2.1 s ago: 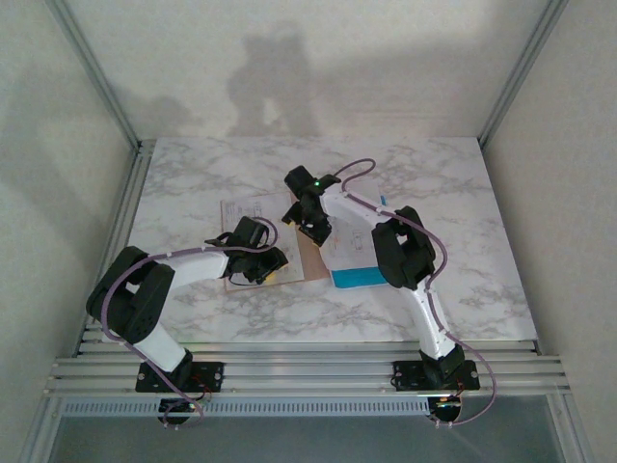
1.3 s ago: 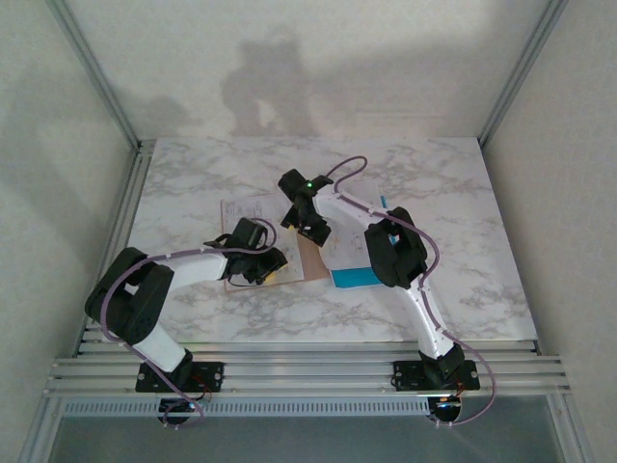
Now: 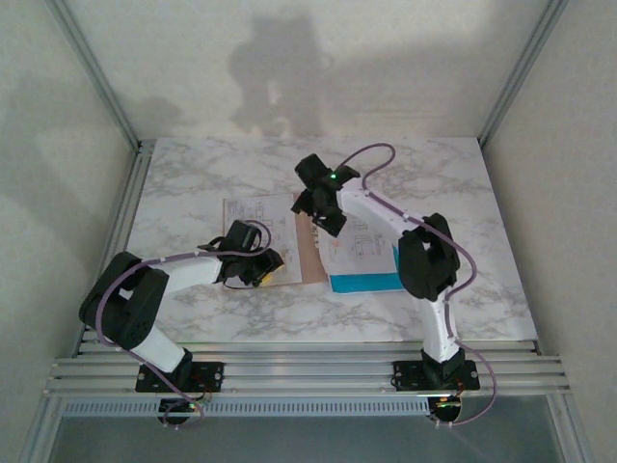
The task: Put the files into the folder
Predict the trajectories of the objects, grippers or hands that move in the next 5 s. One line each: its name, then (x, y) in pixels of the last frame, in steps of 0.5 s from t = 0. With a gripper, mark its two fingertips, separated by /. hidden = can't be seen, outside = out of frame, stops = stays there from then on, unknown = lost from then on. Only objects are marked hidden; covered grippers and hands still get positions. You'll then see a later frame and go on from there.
robot's left gripper: (269, 275)/(279, 266) (268, 275)/(279, 266) (268, 275)/(278, 266) (267, 275)/(278, 265) (280, 267)/(295, 256) (302, 275)/(317, 264) (311, 279)/(326, 267) (321, 285)/(334, 275) stops
robot's right gripper: (303, 214)/(328, 229) (294, 226)/(316, 244) (291, 199)/(310, 217) (290, 190)/(308, 207) (328, 217)/(346, 236) (341, 238)/(358, 257) (341, 242)/(357, 263) (342, 244)/(356, 267) (344, 249)/(357, 272) stops

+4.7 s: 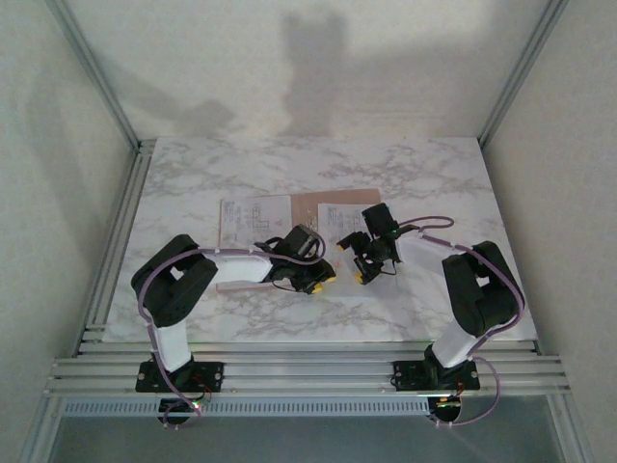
printed papers with blue backing sheet: (358, 250) (359, 251) (363, 251) (357, 243) (352, 237) stops
robot's left gripper: (325, 285)/(332, 278) (326, 284)/(330, 281) (329, 281)/(329, 281) (326, 272)/(326, 272) (324, 266)/(324, 266) (321, 268)/(326, 264) (320, 269)/(325, 264) (319, 270)/(325, 264) (319, 270)/(324, 265) (317, 272)/(322, 267) (311, 273)/(324, 261)
robot's right gripper: (341, 252)/(355, 275) (343, 253)/(357, 277) (346, 249)/(362, 274) (362, 229)/(381, 253) (360, 229)/(380, 252) (352, 229)/(369, 250) (350, 229)/(366, 251) (350, 228)/(365, 251) (350, 227)/(365, 250) (349, 226)/(365, 249) (352, 211)/(369, 236)

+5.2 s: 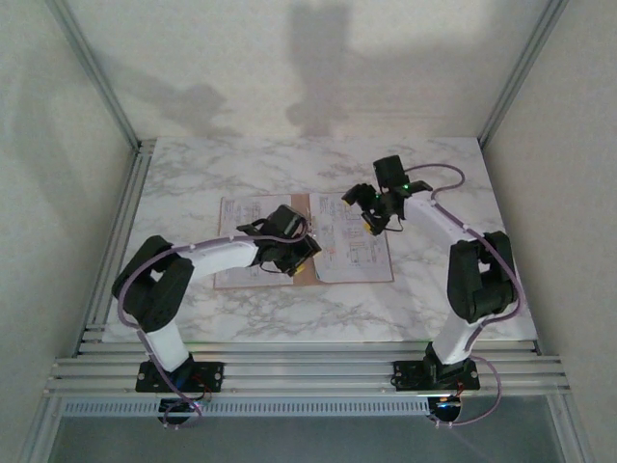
brown folder: (303, 238) (303, 238) (303, 238) (303, 239) (304, 240) (304, 240) (314, 239) (334, 240) stops
printed papers with blue backing sheet: (350, 237) (350, 237) (350, 237) (350, 237) (351, 240) (351, 240) (361, 235) (382, 229) stops
white sheet with diagrams: (255, 241) (255, 241) (255, 241) (255, 241) (255, 240) (255, 240) (266, 242) (293, 252) stops
robot's left gripper: (303, 264)/(315, 253) (267, 259)/(270, 255) (257, 263)/(260, 260) (257, 263)/(260, 260) (257, 262)/(260, 259) (258, 263)/(260, 259) (270, 265)/(273, 262) (301, 273)/(305, 270) stops
robot's right gripper: (347, 204)/(363, 224) (319, 196)/(320, 196) (309, 200)/(309, 200) (304, 205)/(305, 206) (305, 210)/(305, 210) (309, 222)/(315, 228) (329, 215)/(341, 229) (342, 227)/(354, 243) (344, 230)/(352, 242) (344, 226)/(349, 236) (347, 228)/(350, 233)

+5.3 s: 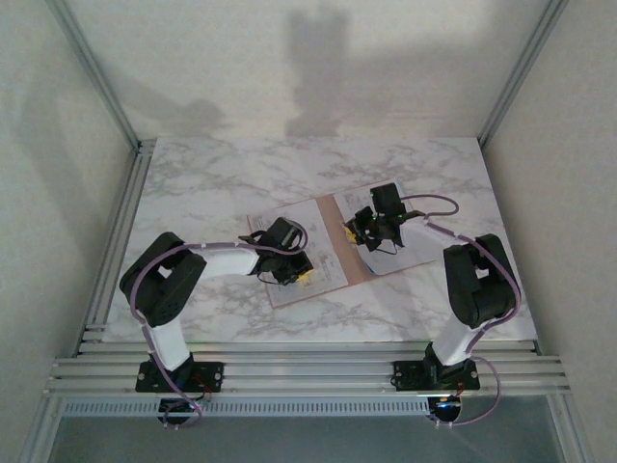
brown folder: (338, 240) (338, 240) (338, 240) (338, 240) (338, 240) (338, 240) (337, 240) (335, 240) (332, 239) (327, 239) (325, 238)
printed papers with blue backing sheet: (385, 227) (385, 226) (384, 226) (384, 225) (384, 225) (384, 225) (384, 225) (382, 228) (378, 232) (373, 235) (371, 235)
white sheet with diagrams: (297, 253) (297, 253) (297, 253) (297, 253) (297, 253) (296, 252) (296, 252) (292, 250) (286, 246) (279, 243) (277, 241)
robot's left gripper: (306, 273)/(309, 271) (306, 273)/(309, 271) (306, 273)/(309, 271) (306, 273)/(309, 271) (305, 273)/(308, 271) (303, 274)/(306, 271) (302, 273)/(306, 271) (300, 273)/(305, 269) (295, 272)/(301, 268) (274, 264)/(288, 253) (249, 263)/(266, 247)
robot's right gripper: (347, 229)/(349, 233) (348, 231)/(349, 233) (349, 234)/(349, 235) (352, 241)/(352, 241) (355, 246)/(355, 246) (355, 249)/(355, 250) (357, 252)/(357, 252) (356, 250)/(357, 250) (346, 210)/(355, 219) (338, 251)/(347, 258) (328, 262)/(338, 269)

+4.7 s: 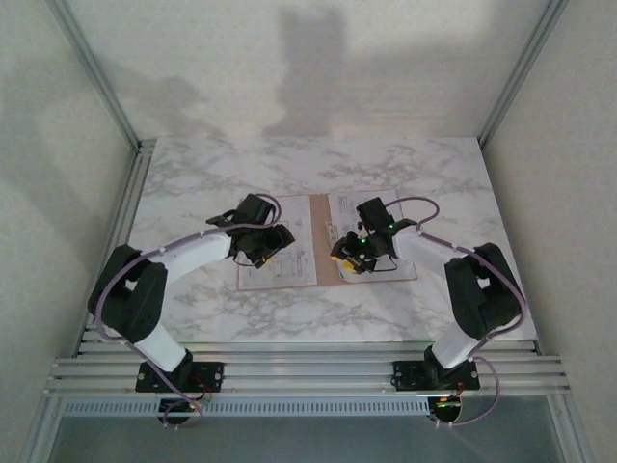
brown folder: (325, 238) (325, 238) (322, 238) (320, 237) (321, 237) (324, 235) (330, 234) (311, 230) (310, 228) (316, 227) (322, 227)
printed papers with blue backing sheet: (371, 235) (371, 235) (370, 237) (368, 237) (369, 238) (372, 241) (373, 242) (349, 237) (339, 236) (334, 236) (329, 235)
white sheet with diagrams: (277, 241) (277, 241) (274, 240) (273, 238) (274, 236) (279, 226) (287, 220) (269, 214) hidden hidden hidden
robot's left gripper: (271, 256)/(288, 243) (237, 268)/(255, 251) (228, 273)/(245, 256) (230, 274)/(248, 259) (233, 272)/(252, 259) (245, 250)/(263, 238) (267, 240)/(267, 240) (248, 234)/(248, 234) (230, 232)/(230, 232) (261, 225)/(270, 225) (328, 232)/(351, 233)
robot's right gripper: (333, 258)/(343, 265) (327, 264)/(337, 271) (323, 265)/(333, 272) (331, 272)/(332, 272) (331, 272)/(332, 272) (332, 272)/(333, 272) (331, 271)/(334, 272) (327, 246)/(340, 254) (373, 260)/(380, 266) (375, 268)/(379, 271) (379, 266)/(384, 271)

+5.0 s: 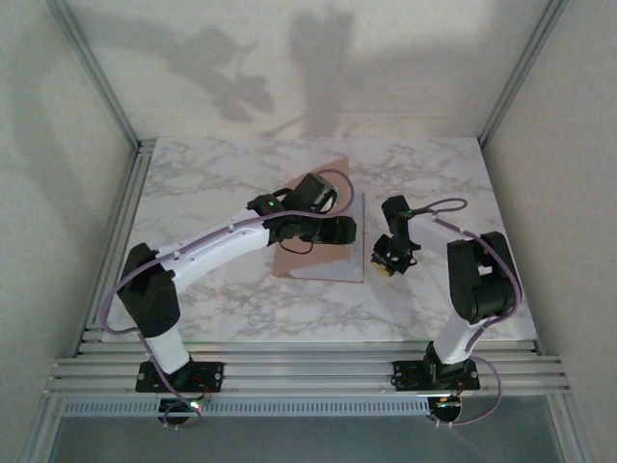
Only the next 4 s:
robot's left gripper: (327, 232)/(350, 233) (295, 207)/(328, 199) (217, 210)/(250, 193) (183, 228)/(216, 208) (174, 236)/(207, 216) (168, 240)/(200, 219) (139, 234)/(168, 212) (149, 227)/(181, 212) (155, 229)/(187, 216)
robot's right gripper: (378, 266)/(383, 271) (391, 241)/(420, 263) (412, 226)/(446, 244) (414, 235)/(448, 243) (406, 221)/(438, 225) stops

